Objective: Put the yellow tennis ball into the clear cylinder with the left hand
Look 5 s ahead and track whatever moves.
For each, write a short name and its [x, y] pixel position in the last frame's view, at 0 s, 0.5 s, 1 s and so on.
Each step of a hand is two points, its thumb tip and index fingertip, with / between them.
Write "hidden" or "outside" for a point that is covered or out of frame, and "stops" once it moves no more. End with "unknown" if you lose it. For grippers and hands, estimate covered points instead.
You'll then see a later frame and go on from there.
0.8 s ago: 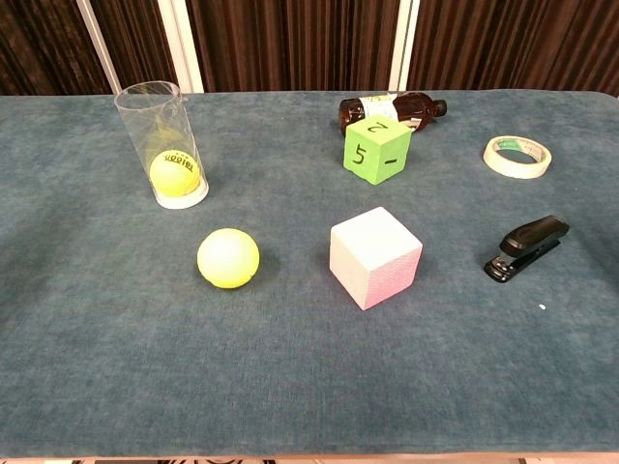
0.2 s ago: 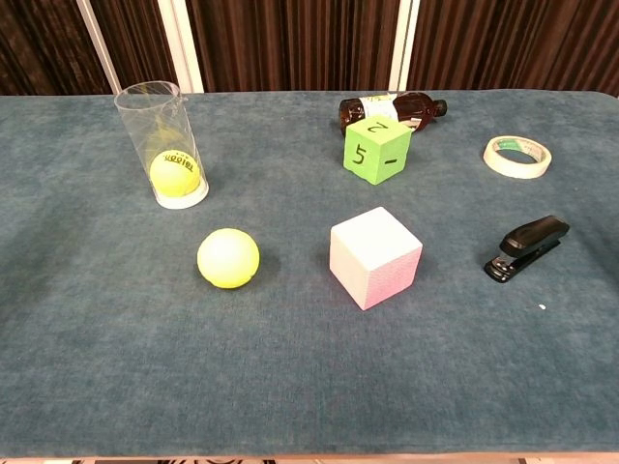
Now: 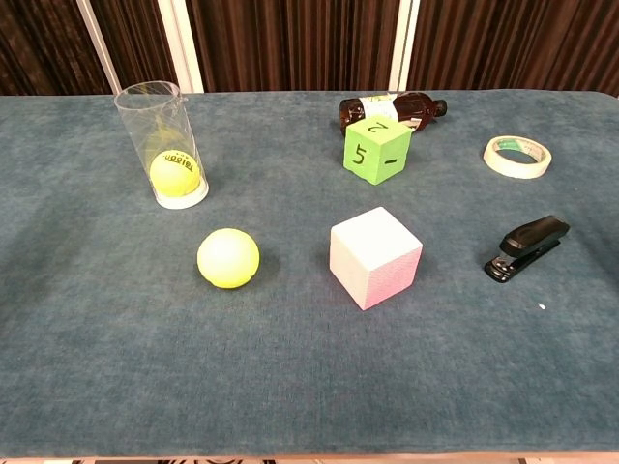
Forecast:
yellow tennis ball: [228, 258] [228, 258] [228, 258] [228, 258] [228, 258] [224, 261] [237, 220] [215, 68] [134, 27] [95, 16] [126, 69]
left five-fingered robot hand: outside outside [37, 209]/[131, 94] [141, 274]/[232, 189] [191, 277]/[255, 220] [212, 287]/[258, 254] [229, 249]/[271, 211] [209, 106]/[251, 56] [135, 62]/[172, 21] [98, 49]/[132, 10] [114, 88]/[153, 33]

